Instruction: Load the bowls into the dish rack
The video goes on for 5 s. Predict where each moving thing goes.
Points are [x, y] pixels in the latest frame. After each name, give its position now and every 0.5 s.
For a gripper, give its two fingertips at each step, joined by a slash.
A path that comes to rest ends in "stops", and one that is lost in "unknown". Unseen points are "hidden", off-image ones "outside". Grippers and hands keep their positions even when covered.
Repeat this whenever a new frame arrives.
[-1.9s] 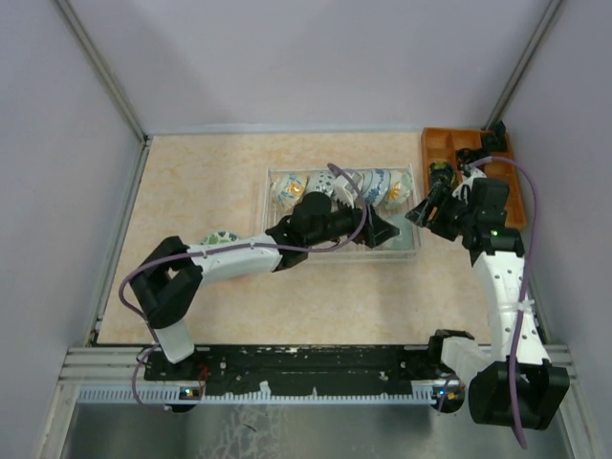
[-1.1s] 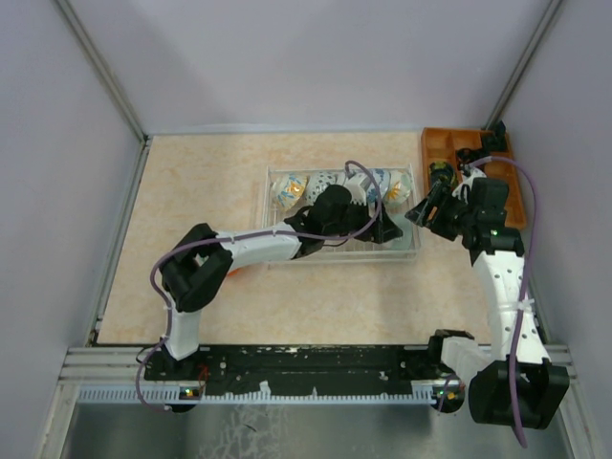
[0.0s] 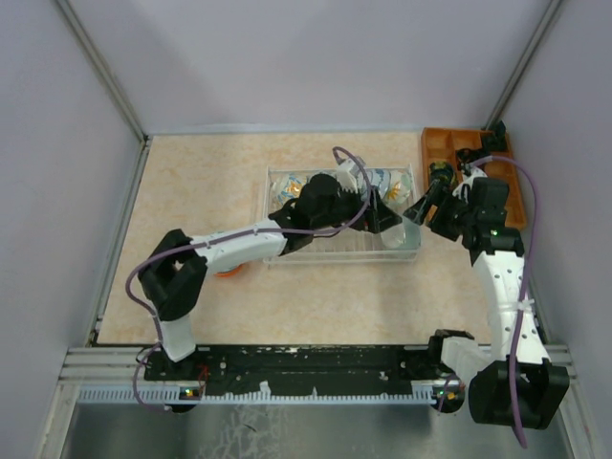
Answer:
green leaf-patterned bowl: [222, 251] [225, 252] [225, 252] [224, 252] [222, 252] [222, 252] [222, 252] [222, 252] [219, 253] [211, 249] [216, 227]
robot's left gripper: [378, 212]/[399, 218] [301, 190]/[326, 194] [235, 219]/[262, 219] [189, 236]/[209, 236] [170, 234]/[180, 250] [169, 238]/[175, 260] [166, 238]/[174, 261] [166, 239]/[174, 262] [165, 238]/[173, 262] [163, 237]/[172, 259] [161, 234]/[172, 256]
robot's right gripper: [406, 212]/[428, 222] [401, 202]/[426, 218] [372, 190]/[392, 201] [262, 222]/[290, 214] [207, 251]/[223, 240] [199, 268]/[211, 258] [204, 271]/[211, 264] [204, 268]/[206, 266] [200, 260]/[201, 259] [199, 245]/[199, 245] [203, 219]/[203, 218]

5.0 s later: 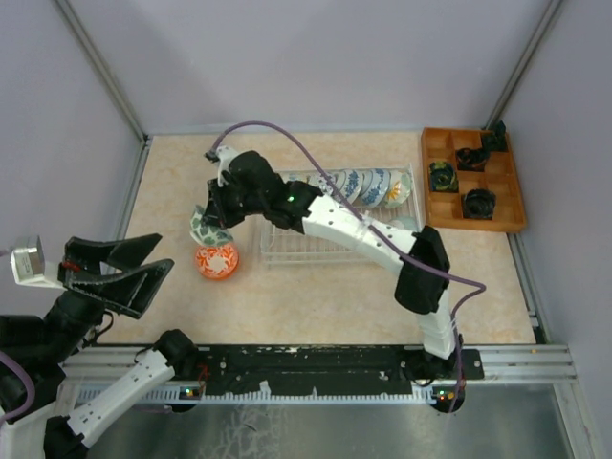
green leaf-patterned bowl: [210, 228] [298, 216] [349, 215] [356, 226] [358, 229] [358, 229] [357, 231] [357, 231] [361, 231] [365, 232] [369, 232]
robot's left gripper: [161, 235]/[171, 257] [228, 215]/[246, 228] [285, 210]/[305, 218] [294, 211]/[313, 217] [296, 211]/[315, 218] [298, 212]/[318, 218] [304, 213]/[324, 218] [307, 214]/[328, 219] [310, 216]/[331, 221] [315, 217]/[335, 222] [323, 222]/[344, 226]
robot's right gripper: [202, 221]/[203, 221] [307, 187]/[307, 187] [362, 204]/[363, 204] [364, 216]/[364, 216] [365, 215]/[365, 215] [365, 216]/[365, 216] [364, 222]/[364, 222] [366, 223]/[366, 223] [371, 222]/[372, 223] [378, 222]/[385, 225] [383, 229]/[394, 232]

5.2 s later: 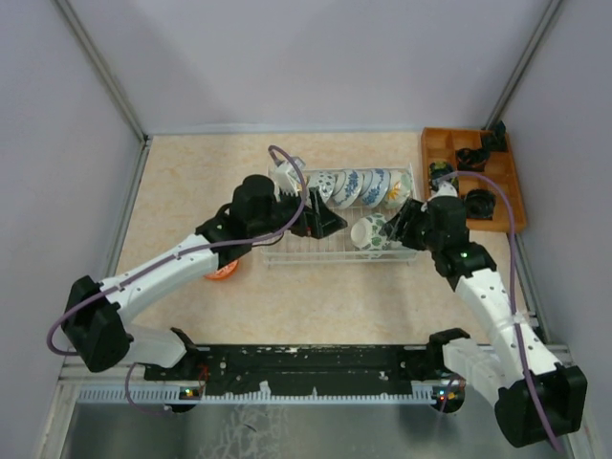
robot's left gripper: [324, 218]/[346, 223] [323, 204]/[347, 208] [306, 210]/[334, 212] [314, 209]/[343, 210] [308, 205]/[338, 205] [300, 203]/[330, 204] [296, 203]/[326, 204] [288, 207]/[318, 205] [288, 214]/[319, 211] [290, 209]/[321, 207] [272, 206]/[303, 208]
robot's right gripper: [385, 226]/[399, 230] [380, 225]/[409, 230] [363, 254]/[386, 252] [357, 259]/[379, 253] [355, 265]/[377, 258] [355, 266]/[378, 259] [355, 266]/[377, 259] [352, 267]/[372, 259] [348, 274]/[368, 263] [350, 271]/[372, 262] [335, 261]/[355, 257]

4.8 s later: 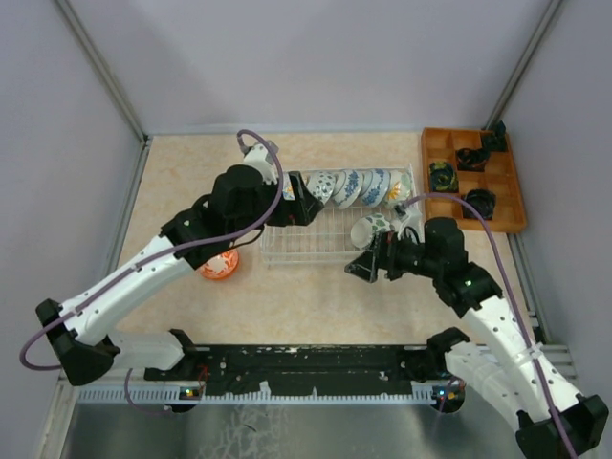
orange-and-white patterned bowl: [219, 260] [216, 259] [216, 259] [216, 259] [216, 259] [216, 259] [216, 261] [215, 261] [211, 257] [220, 244] [272, 220]
robot's left gripper: [290, 202]/[321, 203] [221, 214]/[247, 221] [180, 232]/[199, 242] [184, 231]/[203, 241] [180, 231]/[198, 241] [178, 232]/[196, 242] [178, 232]/[197, 242] [177, 232]/[195, 243] [173, 234]/[190, 245] [172, 233]/[189, 244] [192, 224]/[213, 234]
robot's right gripper: [346, 267]/[367, 261] [279, 256]/[302, 248] [224, 275]/[237, 267] [192, 276]/[203, 265] [200, 275]/[202, 272] [196, 269]/[196, 269] [195, 276]/[198, 273] [195, 274]/[195, 274] [193, 269]/[193, 268] [187, 260]/[188, 259] [270, 208]/[270, 208]

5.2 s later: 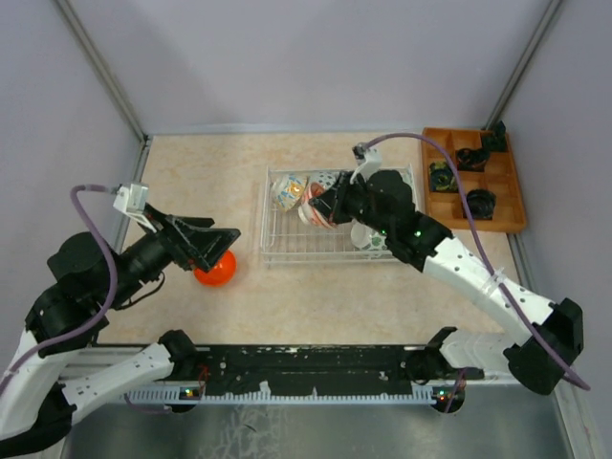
orange-and-white patterned bowl: [318, 207] [320, 221] [322, 231] [324, 231] [325, 232] [323, 231] [321, 231] [322, 232] [326, 233] [332, 234] [337, 235]
robot's left gripper: [216, 220]/[239, 229] [230, 217]/[254, 226] [232, 218]/[256, 227] [231, 218]/[256, 227] [231, 218]/[256, 228] [231, 218]/[256, 228] [232, 218]/[256, 228] [234, 218]/[259, 228] [238, 219]/[263, 229] [247, 223]/[271, 232] [259, 224]/[285, 232]
robot's right gripper: [310, 200]/[310, 200] [320, 220]/[321, 220] [322, 220]/[322, 220] [325, 220]/[325, 220] [327, 220]/[327, 221] [325, 219]/[325, 219] [323, 219]/[323, 219] [327, 221]/[328, 221] [338, 224]/[338, 224] [347, 228]/[349, 229] [350, 231]/[360, 236]

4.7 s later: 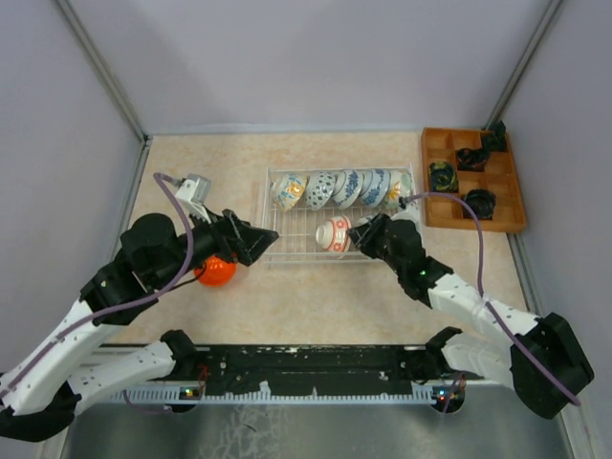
plain orange bowl: [215, 266] [215, 266] [215, 266] [215, 266] [215, 266] [214, 266] [213, 265] [215, 262] [230, 226] [290, 232] [292, 234]
robot's left gripper: [252, 224]/[277, 233] [261, 224]/[287, 232] [247, 207]/[274, 216] [196, 205]/[220, 217] [169, 214]/[190, 227] [164, 218]/[184, 232] [163, 220]/[183, 234] [159, 219]/[179, 233] [167, 215]/[188, 228] [200, 211]/[226, 221] [201, 211]/[226, 221]
robot's right gripper: [349, 230]/[354, 232] [355, 226]/[369, 232] [334, 215]/[353, 217] [255, 241]/[274, 232] [200, 284]/[215, 271] [188, 290]/[200, 278] [198, 282]/[199, 281] [200, 278]/[201, 278] [217, 232]/[217, 232] [283, 226]/[283, 226] [288, 225]/[288, 225]

